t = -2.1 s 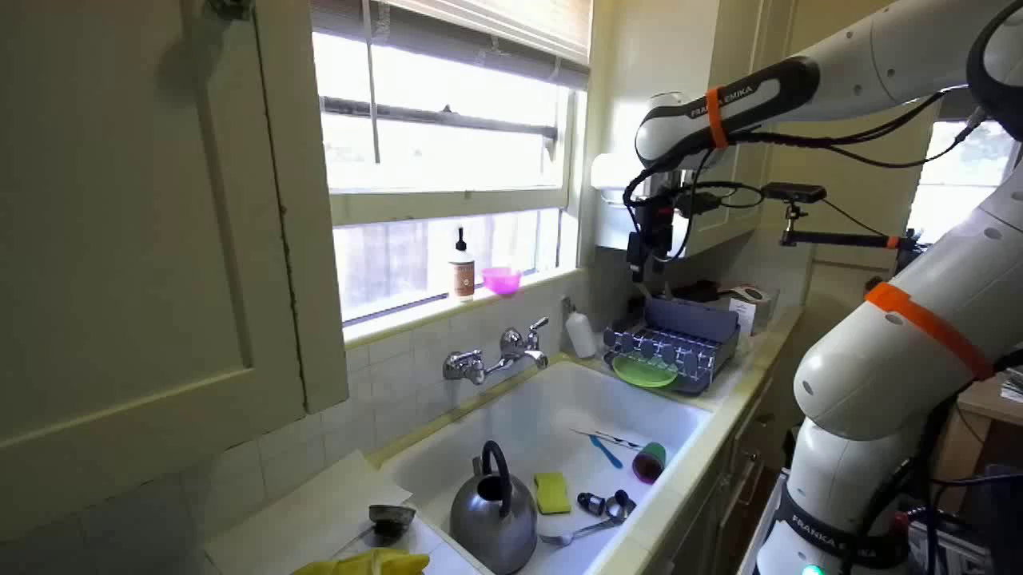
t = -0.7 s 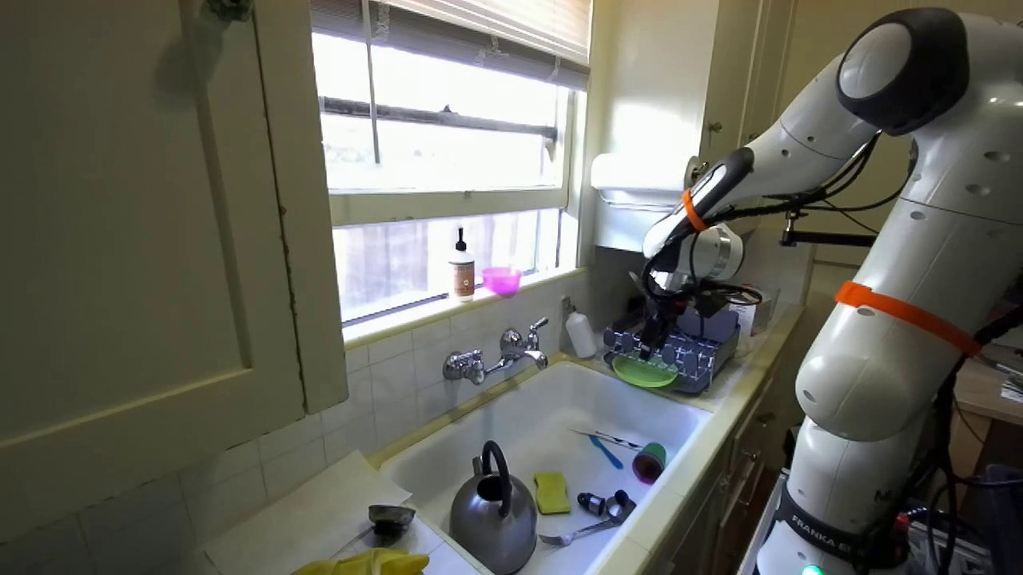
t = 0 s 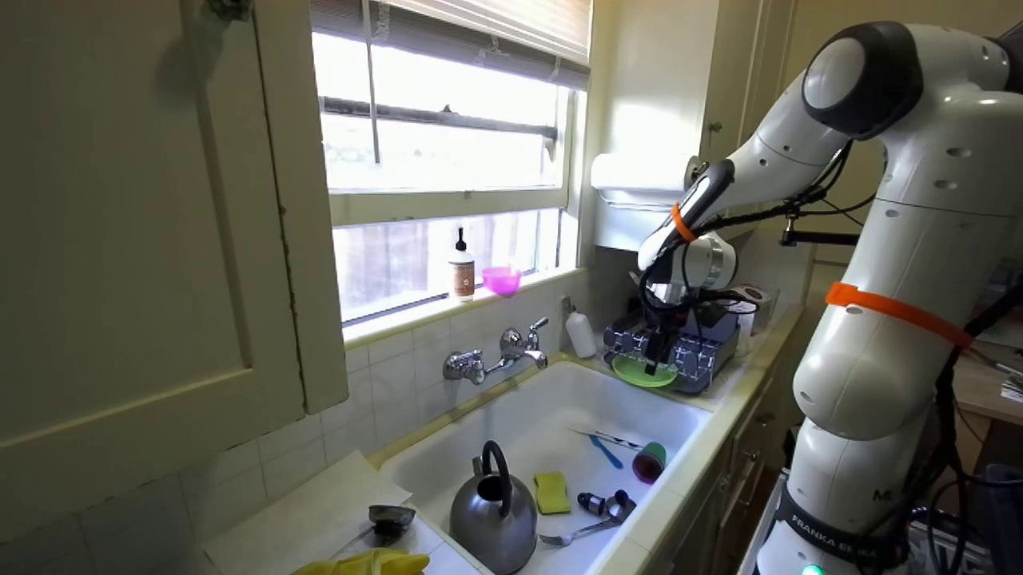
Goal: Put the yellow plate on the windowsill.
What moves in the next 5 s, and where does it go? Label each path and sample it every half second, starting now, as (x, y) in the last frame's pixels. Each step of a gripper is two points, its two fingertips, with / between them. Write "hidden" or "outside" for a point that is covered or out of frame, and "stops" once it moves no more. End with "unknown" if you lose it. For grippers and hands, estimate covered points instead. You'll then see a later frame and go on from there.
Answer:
yellow-green plate: (644, 371) (644, 371) (644, 371) (644, 371) (644, 371) (644, 371) (642, 372) (641, 374) (632, 375) (625, 375) (623, 374)
gripper: (662, 364)/(651, 375) (671, 380)/(662, 394) (666, 374)/(654, 393) (656, 369)/(641, 388) (644, 372)/(631, 389) (637, 383)/(633, 389) (631, 382)/(630, 383) (625, 383)/(624, 383) (610, 384)/(609, 385) stops

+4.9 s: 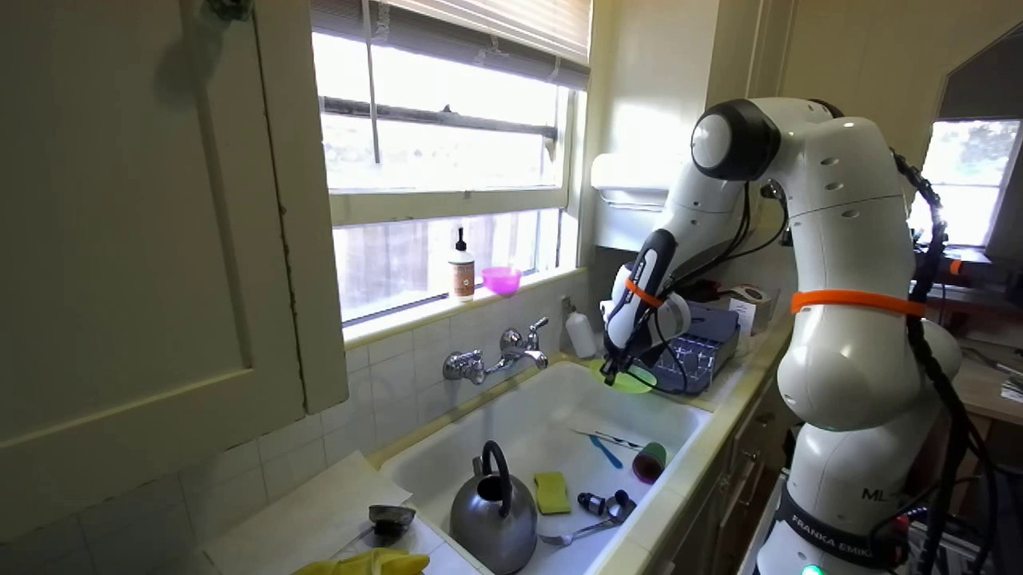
yellow-green plate: (623, 375) (622, 371) (618, 367) (616, 372) (615, 359) (613, 334) (612, 313) (611, 300) (607, 288) (600, 282) (597, 278)
gripper: (609, 382)/(608, 383) (610, 379)/(610, 380) (611, 373)/(610, 374) (608, 385)/(608, 386) (612, 381)/(612, 382) (613, 361)/(614, 362) (618, 323)/(618, 324) (617, 318)/(617, 319) (612, 303)/(613, 304) (604, 300)/(604, 301) (604, 292)/(604, 293)

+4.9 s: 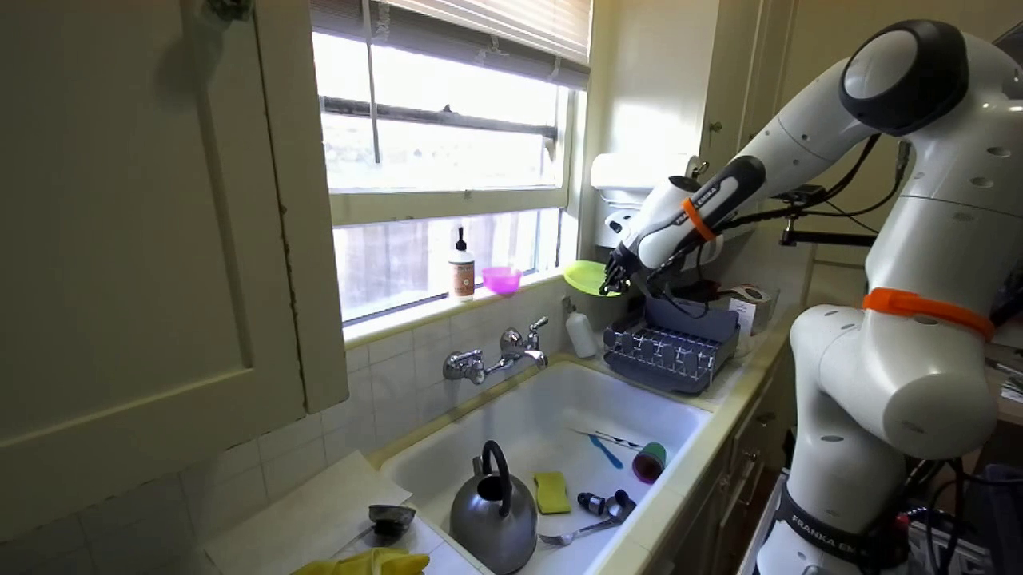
yellow-green plate: (596, 278) (598, 276) (597, 273) (594, 266) (585, 265) (579, 269) (572, 270) (564, 272) (561, 273) (556, 275) (550, 275)
gripper: (602, 293)/(602, 294) (603, 291)/(603, 292) (606, 283)/(606, 284) (601, 277)/(601, 278) (595, 277)/(595, 278) (587, 278)/(587, 279) (576, 282)/(577, 282) (574, 281)/(574, 282) (574, 281)/(574, 281) (570, 282)/(570, 282) (564, 282)/(564, 283)

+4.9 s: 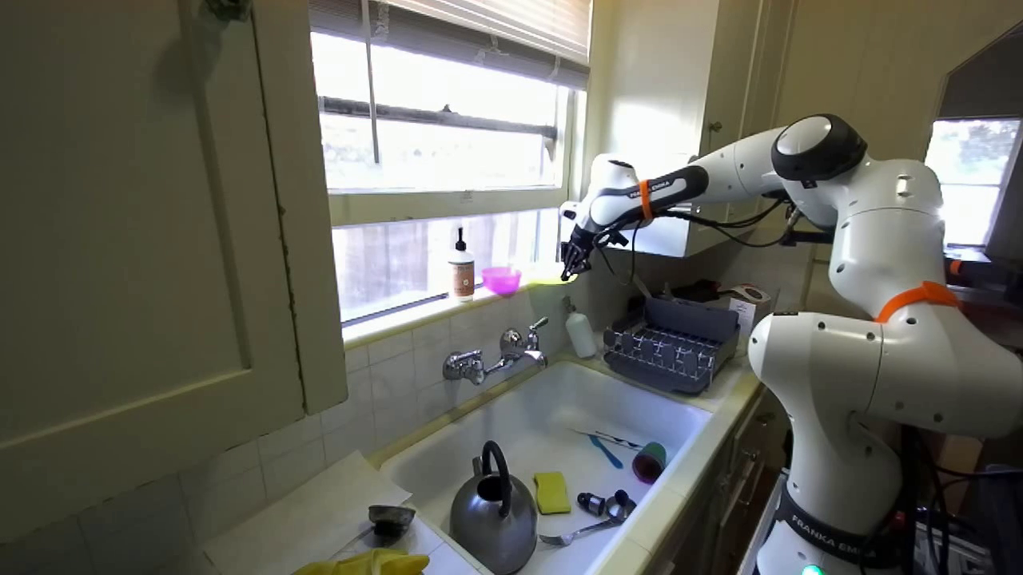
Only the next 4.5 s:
gripper: (564, 282)/(565, 283) (561, 282)/(562, 283) (559, 280)/(559, 280) (552, 272)/(561, 283) (550, 261)/(564, 280) (558, 261)/(568, 277) (579, 263)/(584, 279) (600, 271)/(596, 285) (608, 279)/(597, 290) (611, 280)/(598, 290)

